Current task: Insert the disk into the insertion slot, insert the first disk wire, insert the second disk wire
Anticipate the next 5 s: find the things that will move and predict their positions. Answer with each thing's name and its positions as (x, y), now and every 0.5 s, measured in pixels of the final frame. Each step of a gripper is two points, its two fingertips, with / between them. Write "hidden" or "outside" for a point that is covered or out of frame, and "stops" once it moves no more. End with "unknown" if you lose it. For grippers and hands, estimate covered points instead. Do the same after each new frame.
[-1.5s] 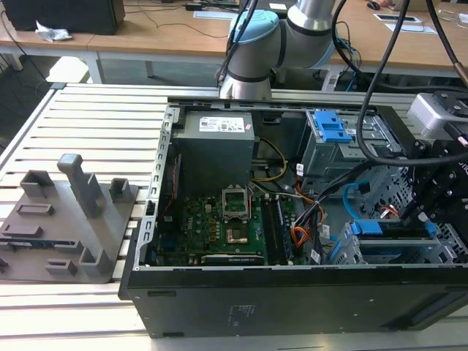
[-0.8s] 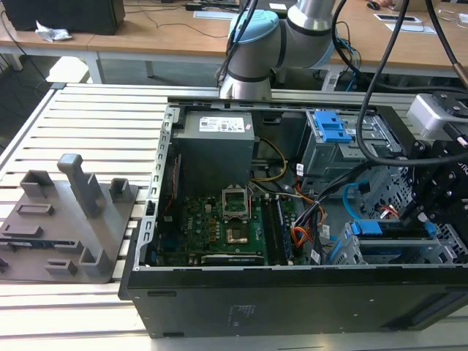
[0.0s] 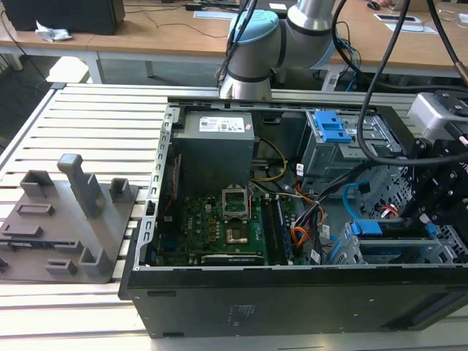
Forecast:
gripper: (408, 215)/(414, 224) (417, 205)/(423, 214) (423, 198)/(429, 207) (426, 202)/(426, 202) (408, 202)/(408, 202) (402, 202)/(403, 202) (402, 202)/(402, 202) (401, 202)/(402, 202) (401, 202)/(401, 202) (397, 194)/(406, 211) (396, 193)/(405, 209)

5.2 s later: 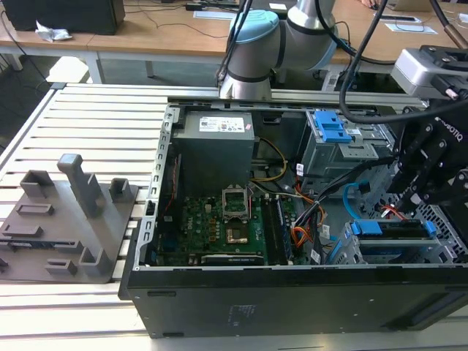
gripper: (394, 189)/(403, 205) (392, 186)/(401, 202) (392, 187)/(404, 203) (391, 188)/(406, 203) (391, 188)/(406, 203) (383, 188)/(398, 204) (377, 183)/(391, 198) (370, 177)/(384, 191) (362, 175)/(375, 188) (357, 176)/(370, 189) (356, 181)/(369, 193)

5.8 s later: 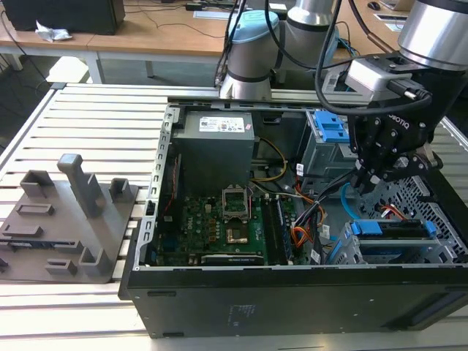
blue SATA data cable: (350, 198) (351, 201) (353, 205) (354, 208) (356, 212) (356, 213) (356, 212) (357, 210) (358, 209) stops
gripper: (360, 186)/(364, 189) (360, 186)/(364, 189) (365, 196)/(369, 199) (372, 210)/(376, 214) (377, 222)/(381, 226) (378, 224)/(382, 228) (377, 223)/(381, 227) (375, 221)/(379, 225) (373, 217)/(376, 221) stops

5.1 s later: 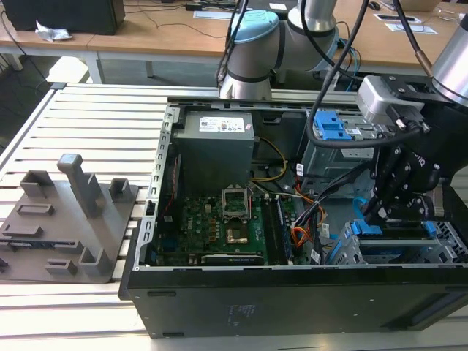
blue SATA data cable: (361, 207) (362, 207) (363, 206) (364, 206) (365, 205) (367, 205) (370, 204) (372, 203) stops
gripper: (372, 215)/(374, 219) (372, 214)/(373, 218) (372, 214)/(373, 218) (372, 214)/(373, 218) (376, 213)/(377, 217) (382, 213)/(383, 217) (385, 213)/(386, 217) (387, 214)/(388, 218) (391, 215)/(392, 219) stops

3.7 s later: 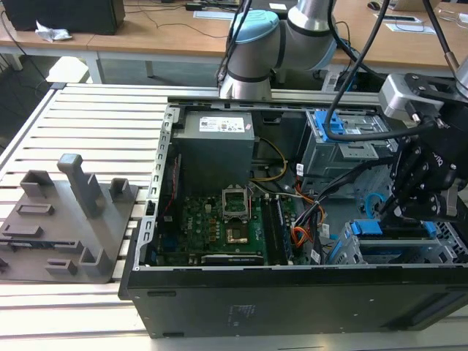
gripper: (389, 214)/(390, 218) (391, 215)/(392, 219) (392, 214)/(393, 218) (394, 214)/(396, 218) (395, 215)/(397, 219) (396, 217)/(398, 221) (396, 216)/(397, 220) (396, 217)/(397, 221) stops

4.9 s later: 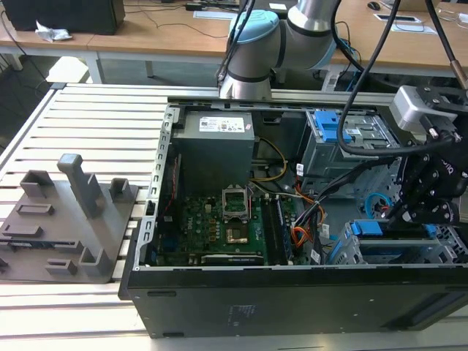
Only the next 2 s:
gripper: (396, 218)/(397, 223) (395, 215)/(399, 224) (404, 204)/(408, 213) (409, 199)/(410, 201) (412, 197)/(412, 197)

